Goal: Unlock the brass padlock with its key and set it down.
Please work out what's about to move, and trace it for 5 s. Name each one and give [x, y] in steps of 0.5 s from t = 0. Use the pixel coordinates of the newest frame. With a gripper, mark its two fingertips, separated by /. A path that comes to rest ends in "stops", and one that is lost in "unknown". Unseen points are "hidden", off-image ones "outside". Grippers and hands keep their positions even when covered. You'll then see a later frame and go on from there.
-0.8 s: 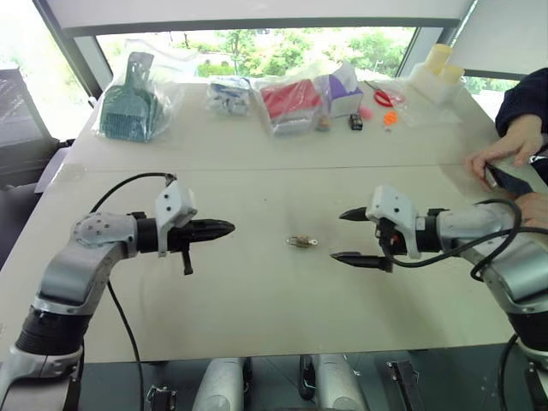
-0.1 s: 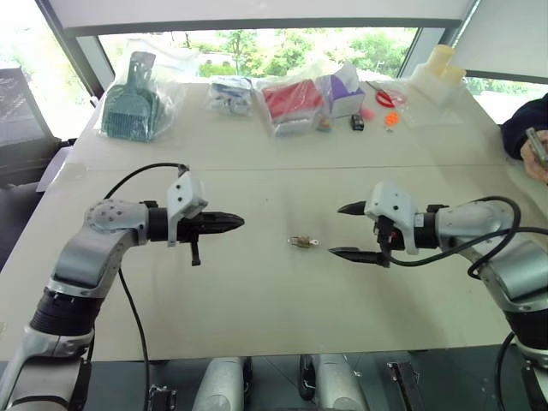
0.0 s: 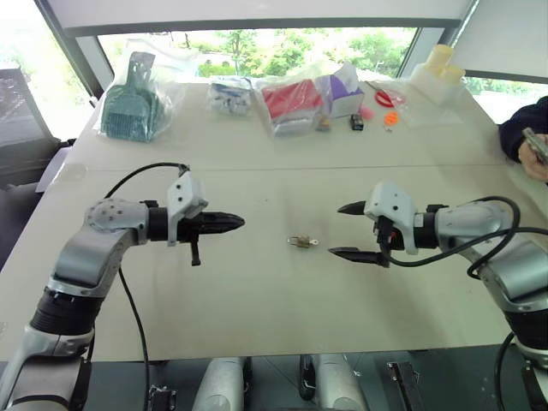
brass padlock: [299, 241] [299, 241] [300, 241] [302, 241] [289, 222] [275, 208] [270, 203] [268, 201] [262, 203] stops
small silver key: [313, 242] [313, 242] [314, 242] [316, 242] [303, 222] [290, 208] [284, 203] hidden [274, 205] [275, 202] hidden
left gripper: [245, 221]/[245, 223] [250, 202]/[252, 215] [278, 215]/[279, 232] [306, 228]/[306, 248] [297, 217]/[298, 228] [284, 203]/[284, 214] [279, 198]/[280, 210] [278, 195]/[278, 207] [271, 198]/[271, 211] [268, 195]/[268, 208] [263, 192]/[263, 205]
right gripper: [337, 211]/[328, 250] [334, 211]/[325, 250] [340, 215]/[329, 254] [346, 220]/[332, 259] [333, 200]/[320, 240] [303, 182]/[294, 216] [283, 190]/[281, 205] [279, 199]/[279, 203] [274, 186]/[274, 207] [266, 189]/[268, 206] [264, 192]/[267, 205]

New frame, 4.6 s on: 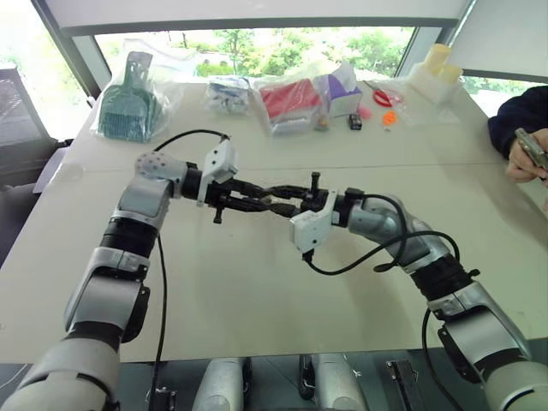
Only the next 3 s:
brass padlock: [262, 201] [260, 202] [258, 202] [257, 203] [259, 201] [271, 203] [281, 212]
left gripper: [268, 194]/[268, 207] [262, 192]/[262, 204] [255, 189]/[256, 201] [252, 191]/[253, 200] [252, 195]/[254, 203] [236, 199]/[238, 208] [227, 201]/[230, 210]
right gripper: [265, 190]/[267, 205] [264, 193]/[267, 205] [264, 195]/[267, 205] [264, 197]/[266, 205] [265, 196]/[268, 204] [277, 200]/[280, 208] [287, 209]/[289, 216]

